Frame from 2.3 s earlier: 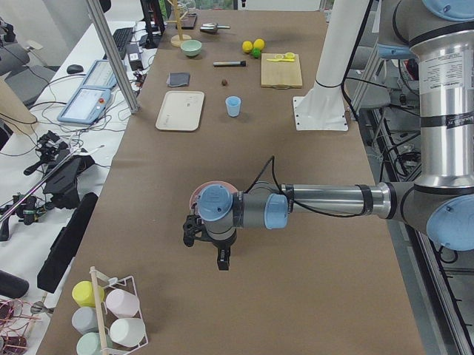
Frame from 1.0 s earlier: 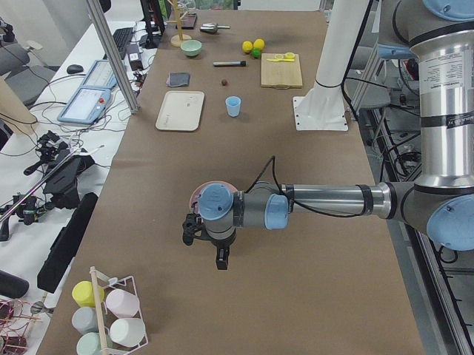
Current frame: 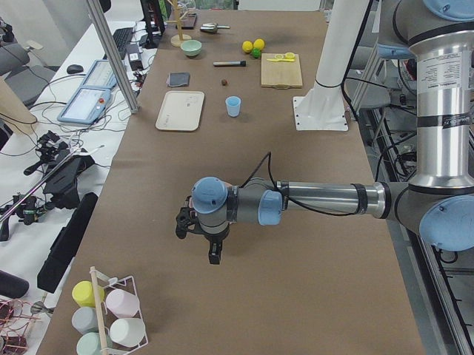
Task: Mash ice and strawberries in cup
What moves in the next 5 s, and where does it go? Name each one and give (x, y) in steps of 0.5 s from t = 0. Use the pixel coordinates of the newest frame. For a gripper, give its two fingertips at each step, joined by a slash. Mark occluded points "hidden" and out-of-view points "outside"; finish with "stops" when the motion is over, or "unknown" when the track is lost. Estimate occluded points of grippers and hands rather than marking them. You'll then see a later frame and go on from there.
robot's left gripper: (211, 255)/(216, 229) (188, 234)/(198, 210) (178, 207)/(192, 187) (187, 202)/(197, 183) (210, 212)/(216, 192) (216, 214)/(222, 195) (218, 214)/(223, 199) (220, 213)/(224, 200) stops

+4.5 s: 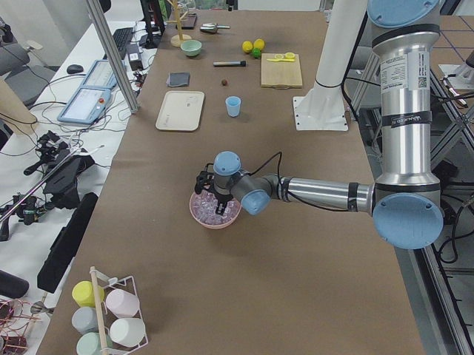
clear ice cube: (219, 214) (220, 212) (211, 195) (201, 177) hidden hidden hidden hidden hidden hidden hidden
robot's left gripper: (221, 214)/(225, 203) (222, 211)/(224, 204) (221, 197)/(223, 191) (204, 174)/(206, 168) (199, 144)/(201, 138) (213, 116)/(213, 111) (224, 101)/(224, 96) (233, 98)/(232, 92) (234, 101)/(233, 87) (233, 109)/(233, 93) (225, 133)/(228, 117)

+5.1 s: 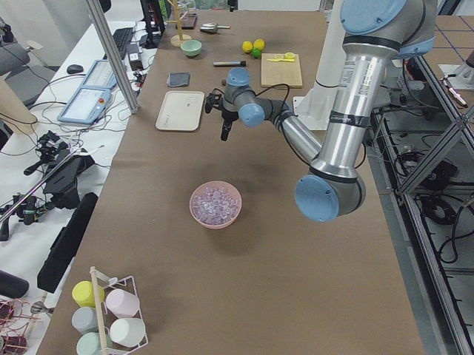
clear ice cube: (204, 212) (204, 212) (204, 212) (204, 212) (204, 212) (204, 212) (204, 212) (204, 212) (204, 212) (203, 210) (202, 198)
robot's left gripper: (224, 139)/(228, 124) (213, 179)/(223, 163) (201, 201)/(212, 185) (199, 212)/(209, 195) (200, 214)/(209, 197) (203, 211)/(209, 194) (206, 214)/(211, 197) (206, 214)/(211, 198) (205, 214)/(210, 200) (205, 212)/(209, 201) (209, 204)/(212, 197)

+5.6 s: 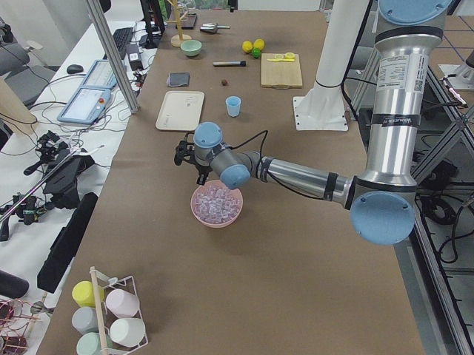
clear ice cube: (201, 183) (203, 148) (214, 126) (226, 105) hidden hidden hidden hidden hidden hidden hidden
robot's left gripper: (204, 183)/(206, 176) (201, 148)/(202, 141) (214, 121)/(213, 115) (227, 105)/(226, 100) (233, 104)/(232, 99) (235, 105)/(233, 93) (236, 109)/(235, 95) (229, 131)/(232, 118) (217, 160)/(224, 146) (209, 190)/(220, 175) (213, 203)/(222, 186)

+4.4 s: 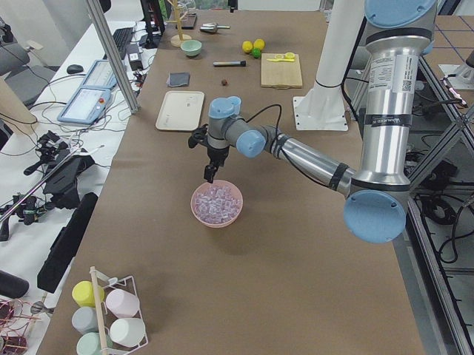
robot's left gripper: (210, 184)/(220, 169) (211, 201)/(221, 184) (218, 208)/(223, 189) (223, 210)/(223, 190) (228, 209)/(227, 191) (230, 209)/(229, 193) (233, 208)/(231, 192) (233, 207)/(232, 193) stops

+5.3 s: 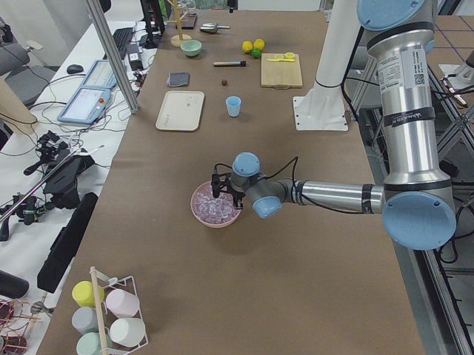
clear ice cube: (238, 208) (234, 201) (229, 192) (213, 159) (218, 139) (226, 115) (233, 98) hidden hidden hidden hidden
robot's left gripper: (235, 206)/(234, 196) (235, 199)/(235, 194) (226, 187)/(227, 182) (211, 155)/(211, 151) (211, 124)/(211, 119) (222, 99)/(221, 95) (228, 97)/(227, 94) (231, 100)/(229, 93) (236, 104)/(233, 89) (230, 114)/(230, 102) (216, 145)/(219, 132)
robot's right gripper: (231, 14)/(229, 7) (231, 14)/(229, 7) (231, 14)/(229, 7) (231, 14)/(229, 8) (231, 14)/(229, 8) (232, 14)/(229, 8) (232, 14)/(229, 8) (232, 14)/(230, 8) (232, 14)/(230, 8) (235, 15)/(233, 8) (240, 15)/(239, 8)

